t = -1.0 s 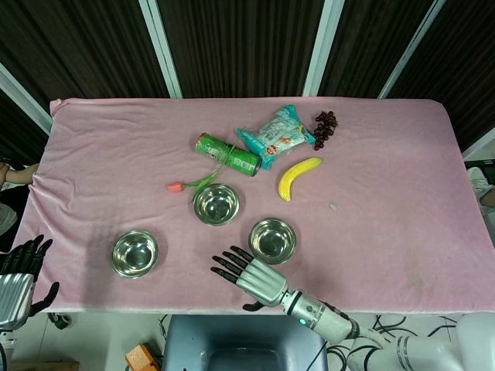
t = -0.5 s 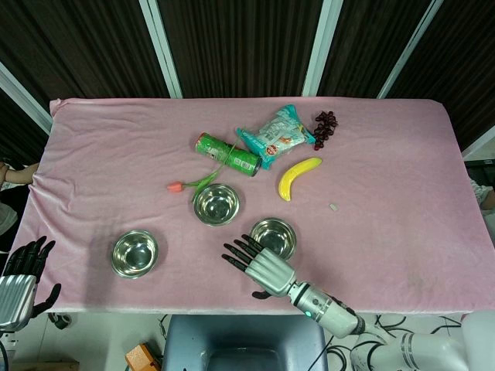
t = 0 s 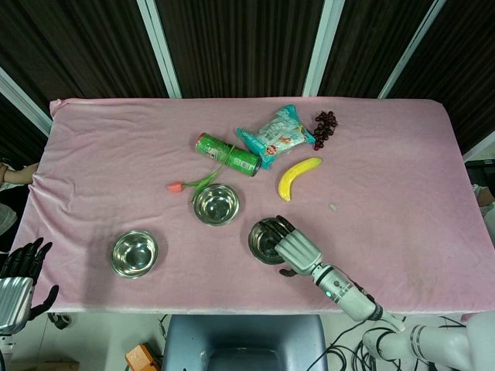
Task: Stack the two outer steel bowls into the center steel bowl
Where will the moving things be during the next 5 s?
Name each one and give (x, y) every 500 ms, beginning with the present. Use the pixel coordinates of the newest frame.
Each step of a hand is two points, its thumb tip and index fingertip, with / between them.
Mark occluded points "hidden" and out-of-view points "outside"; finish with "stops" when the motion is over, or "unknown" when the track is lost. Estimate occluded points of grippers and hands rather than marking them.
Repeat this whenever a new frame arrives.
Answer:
steel bowl: (271, 240) (270, 231) (283, 217) (244, 190) (213, 194) (214, 201) stops
steel bowl: (134, 254) (134, 254) (134, 254) (134, 254) (134, 254) (134, 254) (134, 254) (134, 254) (134, 254) (140, 250) (151, 224)
left robot hand: (56, 287)/(51, 243) (55, 288)/(49, 244) (53, 288)/(46, 245) (48, 286)/(40, 243) (44, 285)/(36, 241) (48, 285)/(41, 241) (59, 287)/(55, 244) (102, 284)/(106, 246) (121, 281)/(125, 256) (130, 272)/(132, 259) (138, 243)/(138, 232)
right robot hand: (281, 271)/(265, 236) (275, 254)/(261, 221) (269, 230)/(254, 193) (232, 213)/(213, 164) (197, 209)/(179, 175) (209, 217)/(191, 186) (239, 235)/(216, 199) (332, 274)/(319, 231) (360, 284)/(353, 240) (368, 284)/(362, 238) (377, 285)/(374, 238)

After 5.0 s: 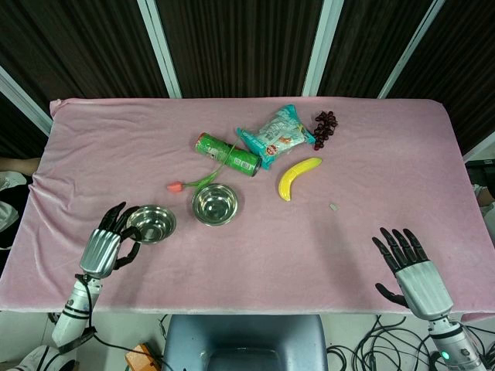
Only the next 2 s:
steel bowl: (151, 224) (188, 198) (212, 202) stops
left robot hand: (138, 243)/(138, 232) (175, 214)/(175, 201) (173, 227)/(173, 209) (111, 261)/(110, 227) (73, 281)/(72, 239)
right robot hand: (377, 285)/(374, 238) (389, 284)/(389, 236) (401, 283)/(405, 234) (410, 280)/(420, 231) (415, 278)/(429, 230)

